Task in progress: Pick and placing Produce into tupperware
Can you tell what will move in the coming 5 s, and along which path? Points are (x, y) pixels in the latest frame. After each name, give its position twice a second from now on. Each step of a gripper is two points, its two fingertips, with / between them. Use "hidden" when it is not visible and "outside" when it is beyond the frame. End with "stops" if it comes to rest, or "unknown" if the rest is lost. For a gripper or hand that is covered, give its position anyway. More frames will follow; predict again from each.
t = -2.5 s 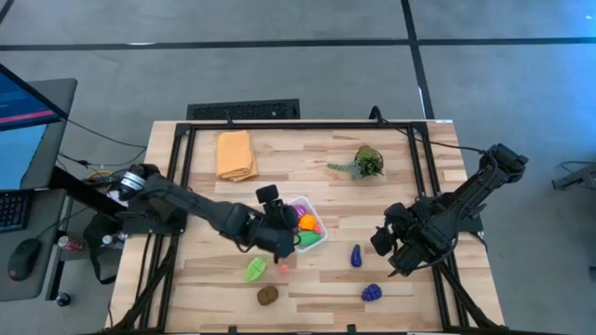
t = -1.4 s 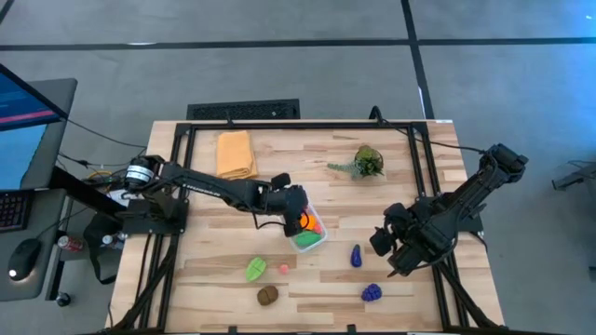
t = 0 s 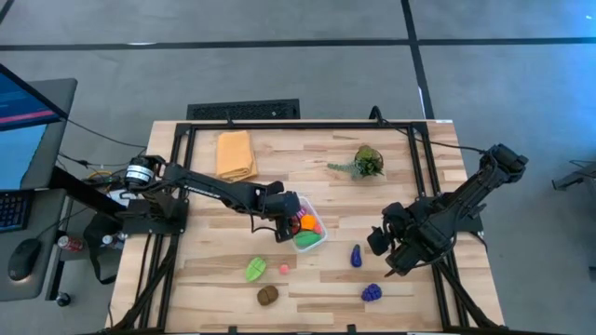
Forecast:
robot's left gripper: (291, 210)/(294, 220) (298, 215)/(300, 228) (285, 221)/(285, 235) (258, 230)/(259, 245) (240, 230)/(241, 244) (240, 227)/(241, 242) stops
robot's right gripper: (372, 227)/(388, 216) (369, 234)/(385, 223) (364, 247)/(380, 239) (357, 248)/(373, 244) (350, 260)/(367, 256) (346, 260)/(364, 257) (345, 258)/(363, 254) (349, 258)/(365, 255) (351, 258)/(368, 254) (351, 258)/(368, 255) (351, 258)/(363, 255)

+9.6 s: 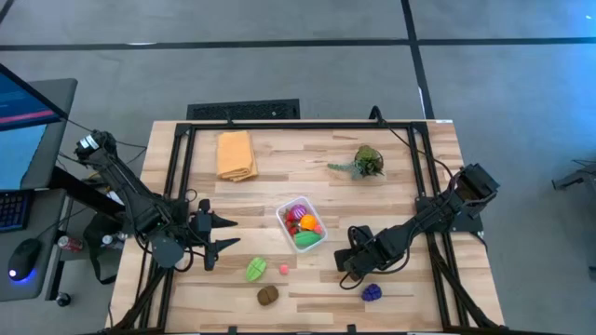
purple toy eggplant: hidden hidden hidden hidden hidden hidden (300, 206) (300, 207) hidden (297, 220) (297, 220)
robot's left gripper: (238, 225)/(240, 239) (238, 224)/(240, 238) (238, 225)/(240, 239) (238, 225)/(240, 239) (238, 225)/(240, 238) (238, 224)/(240, 238) (238, 222)/(240, 236) (237, 221)/(240, 235) (237, 221)/(240, 235) (238, 230)/(239, 244) (236, 241)/(238, 252)
robot's right gripper: (349, 259)/(360, 257) (349, 259)/(359, 257) (347, 261)/(357, 258) (331, 257)/(340, 253) (313, 244)/(322, 238) (299, 223)/(308, 217) (297, 211)/(305, 206) (292, 218)/(300, 213) (290, 220)/(299, 214) (295, 223)/(304, 215) (345, 232)/(353, 219)

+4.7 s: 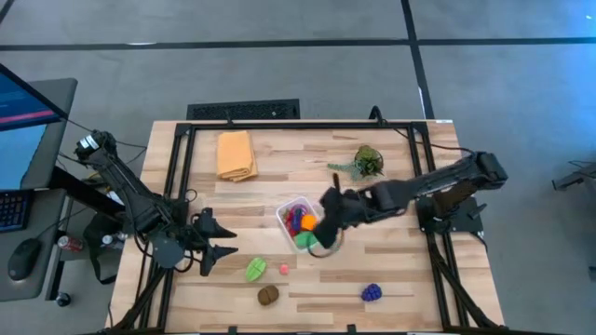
robot's left gripper: (237, 236)/(238, 249) (236, 241)/(238, 252) (243, 257)/(246, 267) (247, 268)/(251, 278) (246, 260)/(253, 267) (248, 262)/(255, 268) (248, 262)/(255, 268) (248, 260)/(255, 268) (247, 258)/(257, 269) (248, 258)/(257, 269) (251, 264)/(259, 274)
robot's right gripper: (316, 228)/(325, 217) (361, 236)/(369, 223) (363, 258)/(369, 243) (358, 264)/(360, 251) (357, 252)/(356, 241) (356, 252)/(356, 241) (356, 252)/(356, 241) (356, 252)/(356, 241) (355, 250)/(355, 239) stops

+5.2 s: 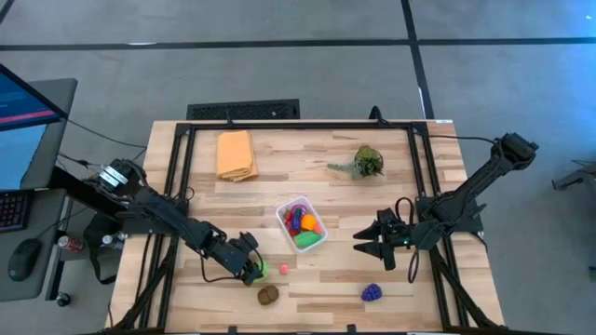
light green toy cabbage: (259, 271) (261, 271) (260, 270) (261, 270) (262, 270) (265, 265) (276, 244) (288, 222) (290, 213) stops
robot's left gripper: (254, 265)/(262, 275) (255, 263)/(263, 274) (257, 265)/(262, 273) (259, 267)/(262, 272) (259, 267)/(263, 272) (262, 263)/(266, 268) (274, 240)/(277, 246) (286, 218)/(289, 224) (286, 206)/(290, 212) stops

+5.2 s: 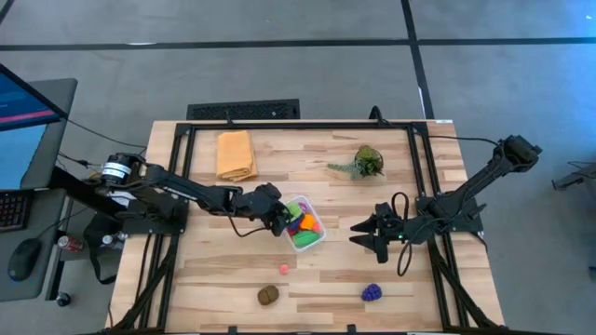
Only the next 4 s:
robot's left gripper: (288, 208)/(292, 215) (292, 201)/(298, 210) (301, 213)/(304, 226) (290, 234)/(292, 247) (279, 244)/(283, 258) (260, 253)/(266, 267) (251, 256)/(257, 269) (245, 256)/(252, 269) (245, 254)/(251, 267)
robot's right gripper: (349, 239)/(351, 228) (349, 238)/(351, 228) (355, 251)/(355, 241) (380, 281)/(378, 269) (385, 291)/(381, 274) (378, 302)/(372, 285) (375, 303)/(369, 282) stops

